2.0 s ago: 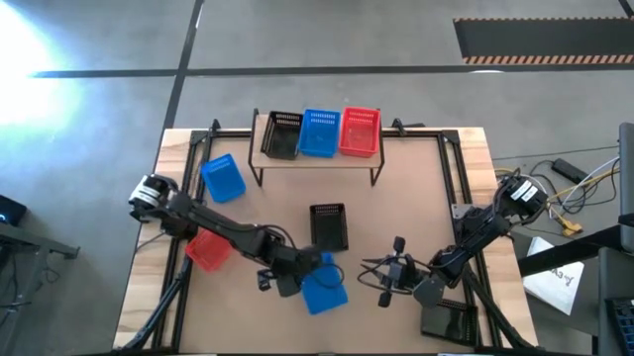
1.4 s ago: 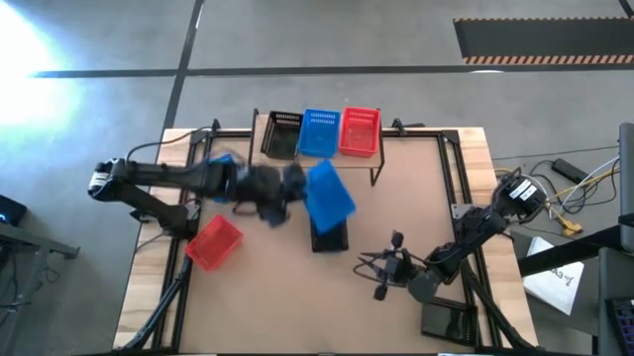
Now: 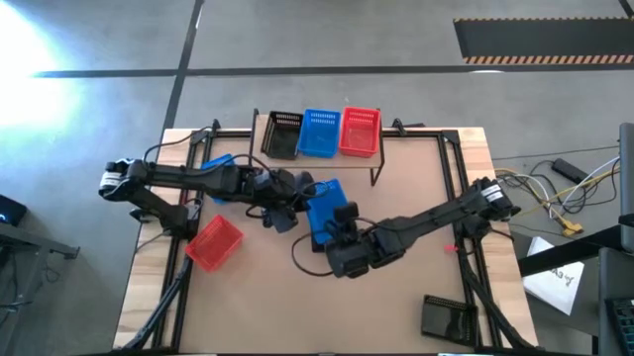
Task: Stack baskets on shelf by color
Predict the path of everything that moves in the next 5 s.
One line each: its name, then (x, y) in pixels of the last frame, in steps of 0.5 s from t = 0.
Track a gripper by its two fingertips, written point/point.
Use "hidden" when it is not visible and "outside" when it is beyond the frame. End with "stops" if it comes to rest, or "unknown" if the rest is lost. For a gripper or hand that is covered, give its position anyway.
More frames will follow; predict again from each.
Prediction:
blue plastic basket: (327, 211) (328, 197) (324, 153) (321, 120) (321, 124) (320, 126) (318, 132) (316, 137) (318, 136) stops
robot's left gripper: (310, 206)/(310, 206) (280, 168)/(279, 180) (274, 204)/(275, 211) (278, 213)/(279, 220) stops
robot's right gripper: (336, 235)/(336, 232) (324, 221)/(324, 221) (312, 140)/(312, 140) (318, 139)/(318, 139) (317, 149)/(318, 143) (318, 146)/(320, 141) (316, 146)/(316, 143) (313, 154)/(314, 151) (311, 163)/(311, 159) (317, 160)/(318, 150) (322, 151)/(322, 150)

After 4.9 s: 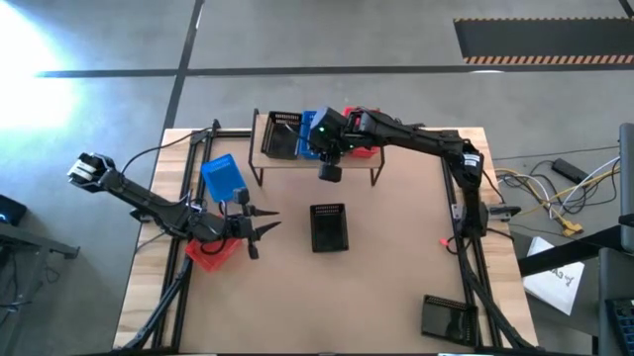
black plastic basket: (329, 227) (329, 227) (329, 227) (329, 227) (329, 227) (329, 227) (329, 227) (329, 227) (329, 227) (329, 227) (318, 209)
robot's left gripper: (279, 213)/(280, 220) (279, 214)/(280, 221) (279, 211)/(280, 218) (262, 155)/(266, 161) (268, 144)/(272, 150) (296, 144)/(298, 150) (283, 141)/(285, 148) (276, 223)/(276, 231) (318, 251)/(316, 259) (333, 242)/(331, 255) (331, 250)/(331, 250)
robot's right gripper: (321, 153)/(321, 150) (326, 153)/(326, 150) (345, 132)/(348, 125) (348, 129)/(348, 129) (343, 127)/(343, 127) (342, 128)/(342, 127) (344, 149)/(344, 149) (362, 246)/(362, 246) (366, 255)/(366, 255) (372, 256)/(372, 256) (378, 258)/(378, 258)

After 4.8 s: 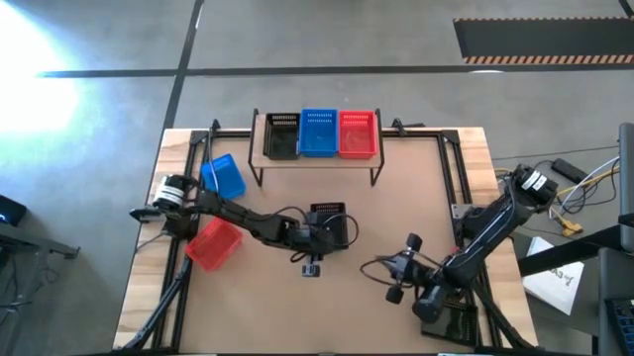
black plastic basket: (329, 226) (302, 184) (284, 146) (280, 129) stops
red plastic basket: (213, 243) (213, 243) (213, 243) (213, 243) (213, 243) (213, 243) (213, 243) (213, 243) (213, 243) (224, 245) (256, 252)
robot's left gripper: (332, 245)/(332, 250) (307, 247)/(307, 247) (276, 147)/(276, 147) (286, 148)/(286, 148) (280, 139)/(281, 146) (277, 136)/(279, 144) (252, 173)/(253, 185) (231, 228)/(237, 237) (227, 242)/(235, 249) (244, 247)/(245, 248) (275, 285)/(275, 285)

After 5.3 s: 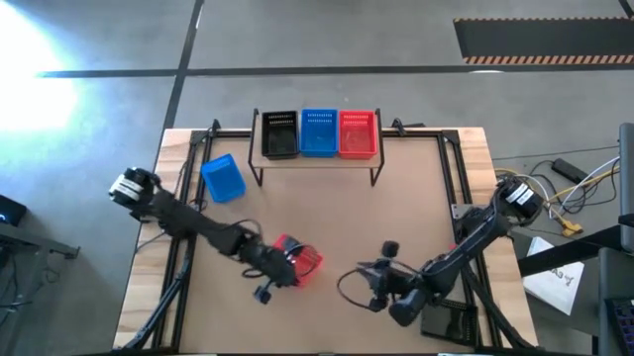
red plastic basket: (296, 260) (312, 258) (316, 259) (333, 223) (350, 139) (358, 126) stops
robot's left gripper: (299, 285)/(299, 285) (310, 285)/(310, 285) (310, 274)/(304, 281) (286, 239)/(287, 251) (293, 243)/(294, 256) stops
robot's right gripper: (358, 267)/(359, 263) (330, 278)/(327, 270) (328, 275)/(328, 275) (345, 259)/(345, 259) (353, 150)/(353, 150) (362, 149)/(362, 149) (366, 144)/(367, 138) (360, 158)/(361, 149) (351, 152)/(351, 147) (346, 148)/(347, 145) (361, 148)/(363, 141)

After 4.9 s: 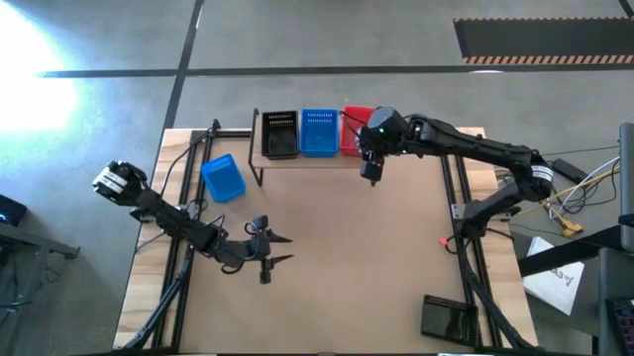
blue plastic basket: (223, 178) (223, 178) (223, 178) (223, 178) (233, 198) (251, 232) (302, 191) (318, 132) (318, 122) (319, 131) (319, 132)
robot's left gripper: (293, 243)/(294, 255) (271, 229)/(274, 241) (229, 196)/(237, 204) (230, 190)/(240, 200) (234, 203)/(236, 206) (245, 245)/(245, 246) (293, 218)/(293, 219) (321, 138)/(321, 139) (317, 136)/(317, 136) (314, 134)/(315, 143) (314, 132)/(316, 138)
robot's right gripper: (356, 149)/(357, 142) (352, 178)/(353, 174) (361, 255)/(361, 252) (361, 269)/(361, 266) stops

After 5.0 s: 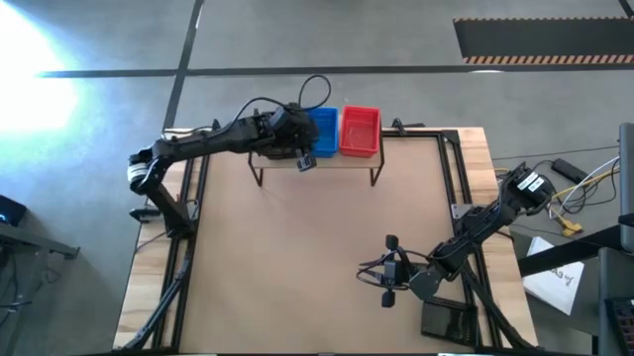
black plastic basket: (449, 320) (449, 320) (449, 320) (449, 320) (449, 320) (421, 291) (353, 256) (307, 235) (296, 235) stops
robot's left gripper: (314, 132)/(316, 138) (323, 133)/(325, 138) (311, 175)/(311, 180) (316, 227)/(315, 233) (309, 229)/(309, 234) (309, 232)/(309, 238) (287, 241)/(287, 246) (273, 254)/(273, 260) (293, 254)/(293, 266) (306, 253)/(307, 268) (306, 256)/(307, 264)
robot's right gripper: (360, 269)/(360, 266) (361, 268)/(361, 266) (383, 276)/(383, 274) (422, 316)/(423, 315) (414, 324)/(426, 321) (405, 312)/(405, 311) (330, 275)/(330, 275) (304, 254)/(304, 253) (317, 246)/(318, 238) (364, 259)/(366, 253) (368, 260)/(370, 256)

